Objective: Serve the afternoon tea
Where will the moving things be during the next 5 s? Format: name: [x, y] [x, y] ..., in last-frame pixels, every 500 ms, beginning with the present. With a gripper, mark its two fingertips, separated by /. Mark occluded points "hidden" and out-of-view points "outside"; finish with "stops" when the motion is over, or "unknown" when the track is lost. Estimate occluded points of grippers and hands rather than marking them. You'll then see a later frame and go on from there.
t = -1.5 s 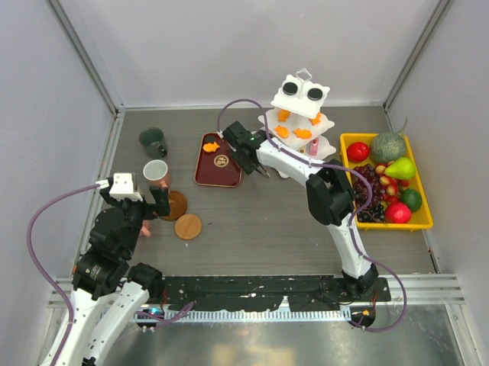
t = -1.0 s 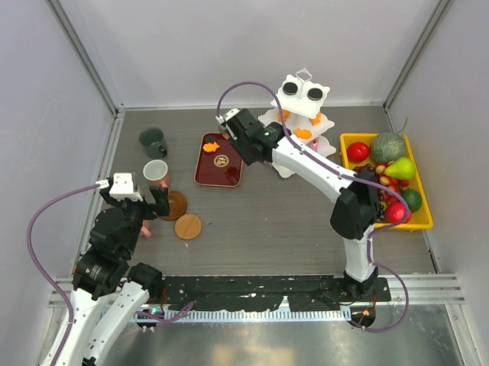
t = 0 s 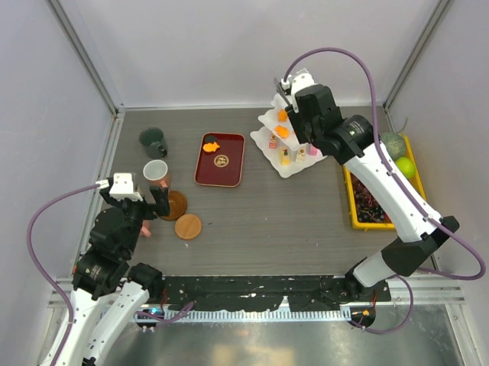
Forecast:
metal tongs: [294, 111] [293, 115] [292, 120] [283, 119] [241, 139] [227, 148] [223, 154] [228, 165] [227, 160] [225, 154] [225, 155]
robot's right gripper: [301, 129]/[313, 123] [302, 140]/[313, 134] [299, 138]/[313, 131] [291, 136]/[305, 129] [248, 150]/[258, 142] [230, 158]/[239, 151] [227, 163]/[234, 157] [231, 177]/[239, 170] [232, 169]/[241, 163] [227, 156]/[236, 149] [227, 166]/[236, 159]

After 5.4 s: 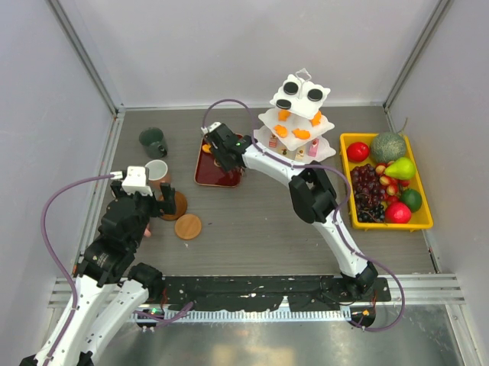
metal tongs: [224, 156] [234, 162] [232, 158] [230, 164] [232, 162] [228, 156] [228, 159] [228, 165] [225, 159] [221, 152] [220, 155]
orange fish-shaped cookie: [209, 149] [209, 149] [209, 149] [208, 152] [208, 151] [208, 151] [208, 151] [203, 156] stops
robot's right gripper: [227, 166]/[235, 159] [238, 171]/[246, 165] [237, 168]/[244, 162] [235, 182]/[242, 176] [239, 170]/[246, 164] [234, 163]/[241, 157] [233, 170]/[240, 164] [233, 178]/[239, 171] [229, 166]/[235, 159] [224, 164]/[232, 156] [224, 169]/[232, 161]

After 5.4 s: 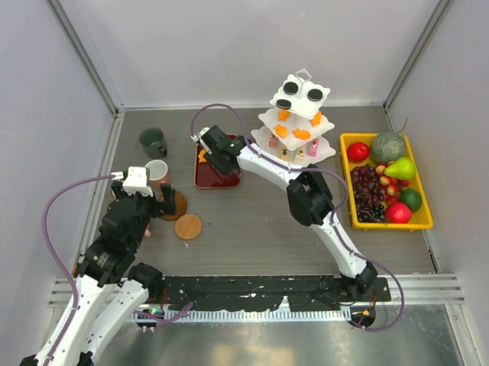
metal tongs: [219, 157] [230, 161] [246, 172] [251, 174] [247, 173] [241, 172] [238, 187] [245, 201] [246, 196] [241, 180] [235, 178]
robot's left gripper: [143, 187]/[174, 189] [143, 187]/[174, 189] [143, 187]/[174, 189] [143, 187]/[173, 189] [143, 187]/[173, 189] [143, 187]/[173, 189] [143, 187]/[173, 189] [142, 187]/[173, 189] [142, 187]/[173, 189] [155, 188]/[183, 188] [198, 179]/[216, 168]
robot's right gripper: [224, 169]/[231, 161] [235, 167]/[242, 159] [255, 186]/[262, 179] [254, 190]/[261, 183] [254, 184]/[262, 177] [244, 185]/[251, 180] [242, 195]/[248, 189] [251, 220]/[257, 214] [250, 211]/[256, 204] [240, 184]/[247, 179] [240, 191]/[247, 185]

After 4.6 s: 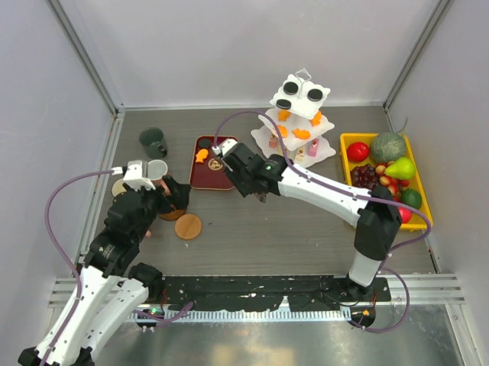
robot's left gripper: [163, 187]/[189, 185] [201, 176]/[218, 164] [212, 166]/[224, 150] [215, 157]/[219, 149] [213, 157]/[217, 149] [212, 155]/[215, 148] [209, 161]/[214, 148] [213, 163]/[220, 148] [217, 157]/[222, 142] [220, 151]/[222, 144] [219, 149]/[221, 142]
robot's right gripper: [242, 188]/[249, 182] [240, 191]/[247, 185] [239, 193]/[246, 186] [238, 195]/[245, 188] [236, 198]/[245, 189] [235, 198]/[244, 190] [239, 193]/[248, 186] [240, 192]/[249, 185] [239, 195]/[247, 187] [239, 197]/[246, 189] [236, 197]/[245, 188]

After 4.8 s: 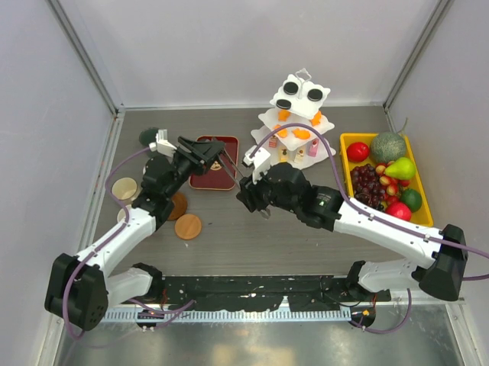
metal tongs: [241, 181] [238, 181] [239, 183] [241, 184] [239, 178] [234, 162] [228, 156] [222, 160] [222, 164] [219, 162] [217, 160]
robot's left gripper: [219, 149]/[221, 142] [217, 148]/[219, 142] [215, 151]/[218, 145] [213, 155]/[218, 143] [184, 166]/[198, 154] [130, 157]/[160, 149] [128, 167]/[160, 161] [124, 167]/[157, 163] stops
robot's right gripper: [237, 197]/[246, 188] [233, 194]/[242, 185] [237, 192]/[241, 188] [239, 193]/[244, 190] [241, 189]/[245, 185] [237, 168]/[241, 165] [227, 169]/[232, 167] [216, 167]/[223, 168] [217, 172]/[225, 175] [213, 168]/[222, 171] [211, 164]/[219, 168]

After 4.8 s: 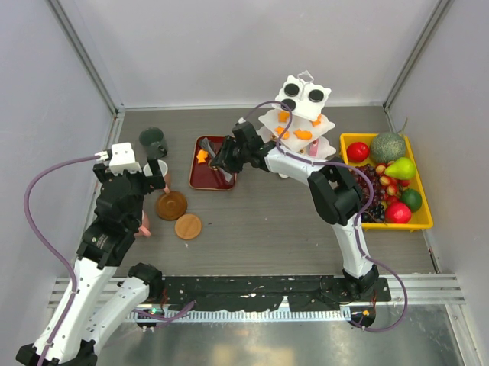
metal tongs: [217, 160] [216, 158] [215, 157] [215, 157] [218, 161] [216, 158] [215, 158] [213, 158] [211, 160] [216, 163] [229, 165]
robot's right gripper: [212, 165]/[220, 169] [211, 162]/[219, 167] [210, 160]/[215, 164] [210, 161]/[214, 164] [212, 165]/[219, 170] [210, 161]/[218, 166] [210, 161]/[218, 167] [204, 160]/[212, 165] [204, 165]/[209, 168] [211, 172]/[215, 174] [216, 177]/[221, 178]

